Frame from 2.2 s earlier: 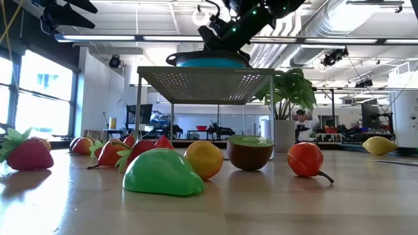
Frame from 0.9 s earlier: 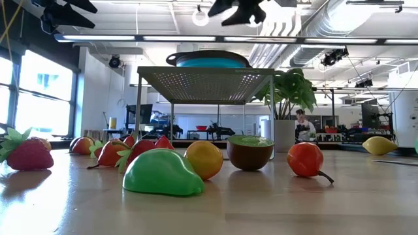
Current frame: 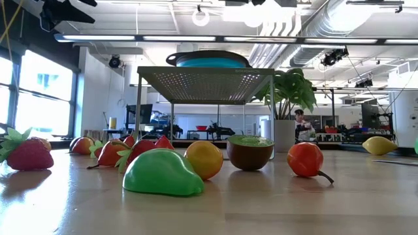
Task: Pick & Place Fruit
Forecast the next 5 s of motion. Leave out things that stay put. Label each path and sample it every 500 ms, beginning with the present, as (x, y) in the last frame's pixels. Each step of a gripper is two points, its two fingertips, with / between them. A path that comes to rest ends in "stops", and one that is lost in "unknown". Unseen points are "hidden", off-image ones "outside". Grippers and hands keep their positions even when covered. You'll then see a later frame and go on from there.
robot's left gripper: (96, 13)/outside (71, 55)/(78, 49) (66, 69)/(75, 67) (71, 78)/(80, 75) (75, 101)/(83, 99) (88, 104)/(95, 101) (87, 104)/(95, 101) (79, 115)/(95, 112) (80, 123)/(97, 121) (78, 133)/(96, 133) (78, 136)/(96, 137)

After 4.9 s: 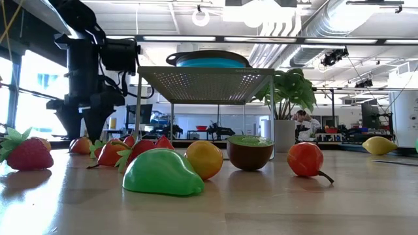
toy kiwi half: (79, 145) (79, 145) (79, 145) (79, 145) (78, 145) (78, 144) (76, 136) (79, 119) (91, 92) (114, 46) (131, 13)
robot's left gripper: (78, 136)/(96, 137) (78, 136)/(96, 137) (68, 146)/(88, 147) (70, 147)/(90, 147) (70, 147)/(87, 147) (69, 147)/(86, 147) (70, 136)/(86, 135) (75, 118)/(91, 113) (83, 96)/(98, 86) (126, 44)/(134, 27) (137, 3)/outside

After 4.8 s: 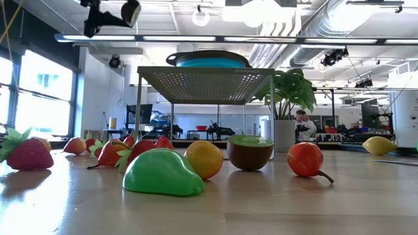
robot's left gripper: (134, 17)/outside outside outside outside outside outside outside outside outside outside outside

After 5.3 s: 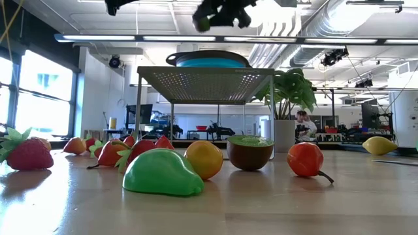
toy kiwi half: (202, 23) (218, 44) hidden hidden hidden hidden hidden hidden hidden hidden hidden
robot's left gripper: outside outside outside outside outside outside outside (119, 42)/(131, 19) (90, 74)/(113, 63) (78, 100)/(103, 89) (79, 113)/(103, 103)
robot's right gripper: (196, 15)/(205, 22) (211, 40)/(221, 46) (220, 54)/(230, 61) (220, 54)/(230, 62) (218, 52)/(228, 60) (214, 38)/(227, 49) outside outside outside outside outside

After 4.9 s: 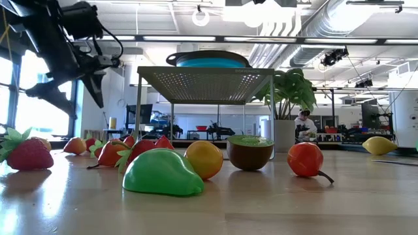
robot's left gripper: (77, 110)/(102, 100) (74, 127)/(99, 115) (81, 131)/(104, 117) (82, 130)/(100, 120) (77, 132)/(95, 123) (79, 130)/(98, 123) (81, 139)/(100, 132) (82, 141)/(98, 136) (87, 139)/(92, 138) stops

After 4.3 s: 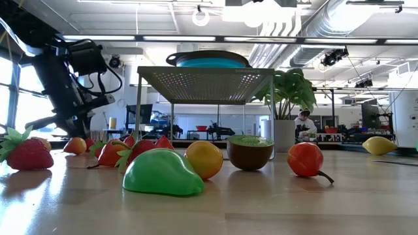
robot's left gripper: (90, 139)/(90, 138) (90, 139)/(90, 138) (85, 140)/(95, 137) (99, 122)/(108, 118) (103, 120)/(111, 115) (106, 111)/(113, 105) (107, 102)/(113, 96) (108, 101)/(114, 95) (110, 96)/(114, 88) (103, 92)/(106, 82) (75, 86)/(77, 83)

